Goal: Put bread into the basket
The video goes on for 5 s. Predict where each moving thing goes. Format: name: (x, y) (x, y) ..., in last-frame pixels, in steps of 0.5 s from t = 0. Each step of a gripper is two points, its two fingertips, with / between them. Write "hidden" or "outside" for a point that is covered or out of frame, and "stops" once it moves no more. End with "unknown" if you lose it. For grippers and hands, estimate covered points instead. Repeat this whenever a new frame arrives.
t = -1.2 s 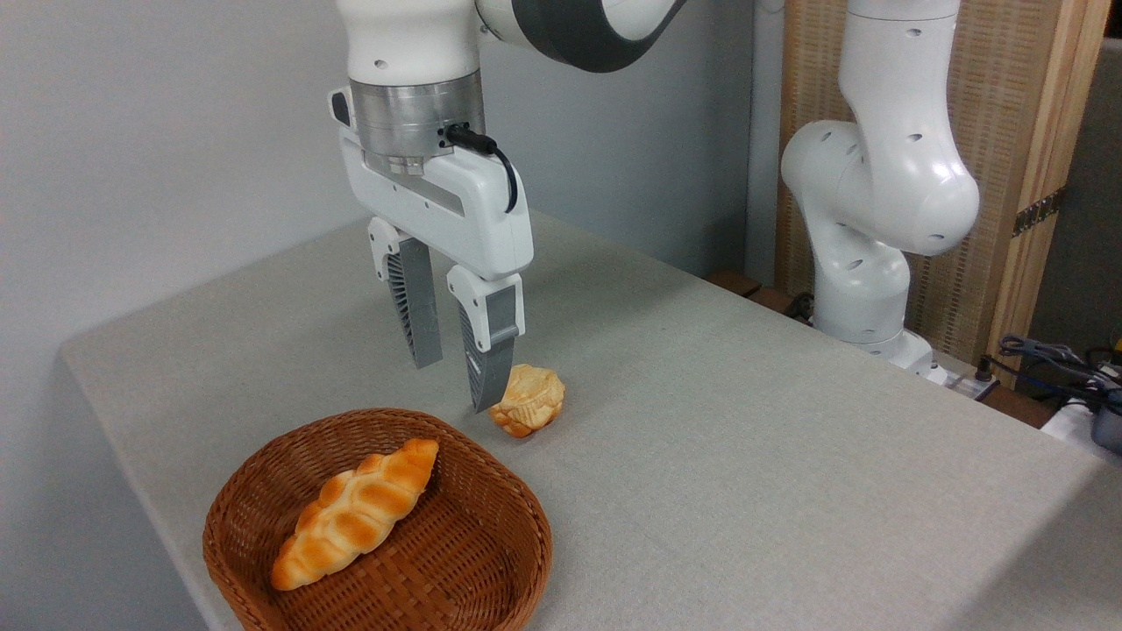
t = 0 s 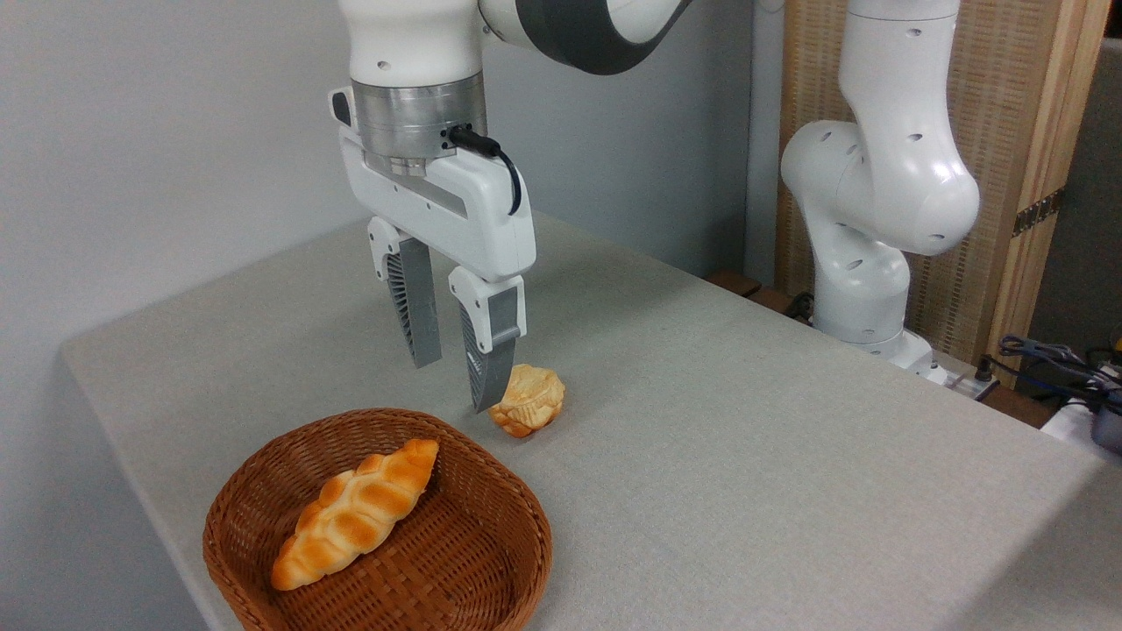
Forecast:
round bread roll: (526, 400) (526, 400) (526, 400) (526, 400) (526, 400) (526, 403) (519, 402) (484, 399) (424, 448) (394, 503) (400, 554)
robot gripper: (428, 363)/(484, 408) (439, 368)/(494, 414) (450, 373)/(504, 419) (478, 377)/(523, 415) (511, 380)/(543, 410) (517, 389)/(546, 416) (515, 392)/(537, 415) (479, 383)/(499, 404) (417, 424)/(445, 454) (378, 452)/(417, 494) (377, 444)/(428, 497)

